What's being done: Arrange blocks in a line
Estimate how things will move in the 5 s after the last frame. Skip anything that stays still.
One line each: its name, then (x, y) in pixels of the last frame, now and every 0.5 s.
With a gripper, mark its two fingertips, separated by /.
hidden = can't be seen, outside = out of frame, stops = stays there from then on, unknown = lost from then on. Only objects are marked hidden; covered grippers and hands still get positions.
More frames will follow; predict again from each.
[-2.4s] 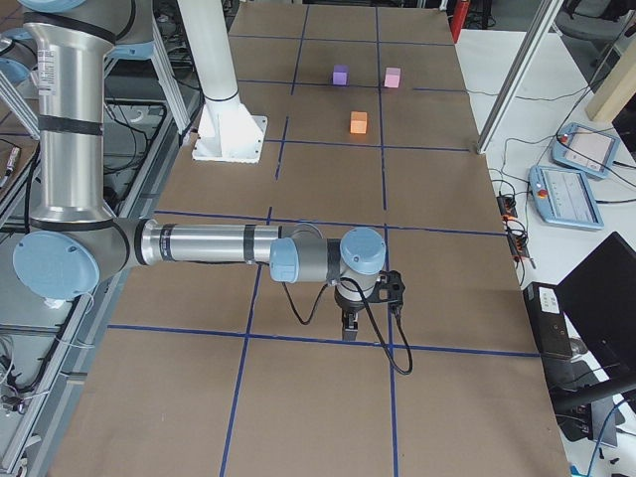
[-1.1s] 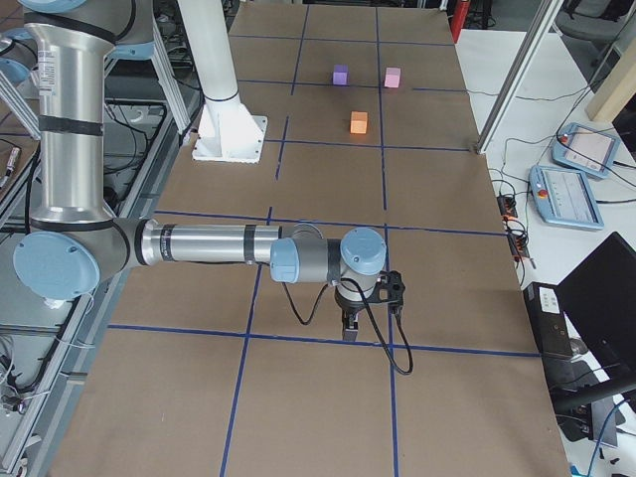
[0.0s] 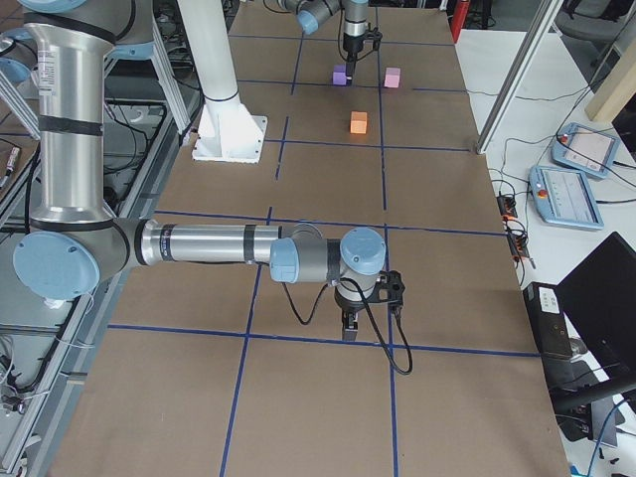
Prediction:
orange block: (359, 122) (359, 122) (359, 122) (359, 122) (359, 123) (359, 123) (361, 110) (363, 89) (363, 76) (365, 73) (366, 71)
right gripper: (349, 84)/(350, 77) (352, 97)/(354, 89) (356, 110)/(357, 101) (360, 122)/(361, 113) (359, 125)/(360, 116) (359, 127)/(359, 118) (361, 115)/(361, 106) (362, 93)/(363, 85) (363, 80)/(364, 72) (364, 77)/(365, 69) (366, 75)/(367, 67)

